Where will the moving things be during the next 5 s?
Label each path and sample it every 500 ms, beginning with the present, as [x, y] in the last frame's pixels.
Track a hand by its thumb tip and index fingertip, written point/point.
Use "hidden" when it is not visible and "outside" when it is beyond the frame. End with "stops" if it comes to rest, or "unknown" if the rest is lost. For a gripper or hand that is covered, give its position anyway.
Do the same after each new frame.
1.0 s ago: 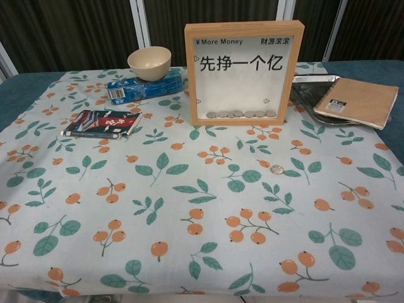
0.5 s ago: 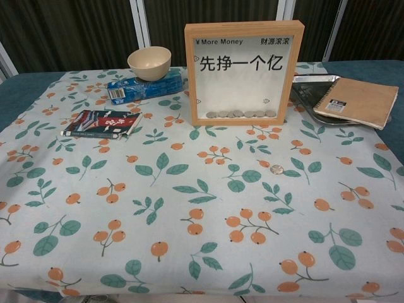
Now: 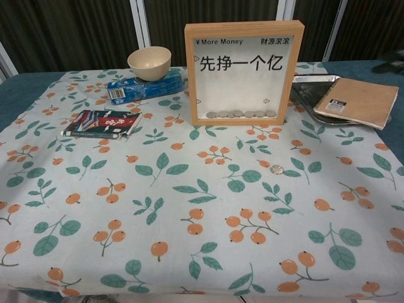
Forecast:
right robot hand: [403, 129]/[373, 70] [324, 181]/[284, 121] [300, 186]/[270, 136] [289, 183]/[275, 158] [286, 180]/[276, 167] [285, 179]/[272, 165] [284, 177]/[273, 166] [282, 174]/[273, 166] [281, 175]/[278, 169] [281, 173]/[279, 168] [276, 171]/[276, 166]

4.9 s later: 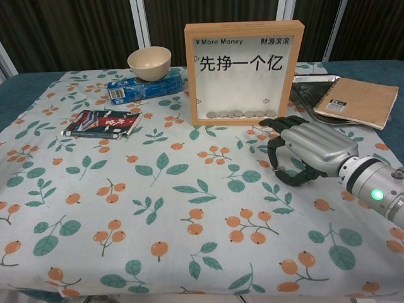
silver coin: [278, 169] [280, 164] [282, 160] [290, 93] hidden hidden [235, 3] [239, 13] [242, 19] [233, 76] [227, 113]
right robot hand: [276, 172]/[275, 167] [276, 167]/[278, 163] [277, 162]/[280, 158] [286, 96]/[289, 91] outside outside [236, 0]/[235, 0] [239, 9]/[239, 7] [243, 16]/[242, 13] [246, 14]/[239, 8] outside

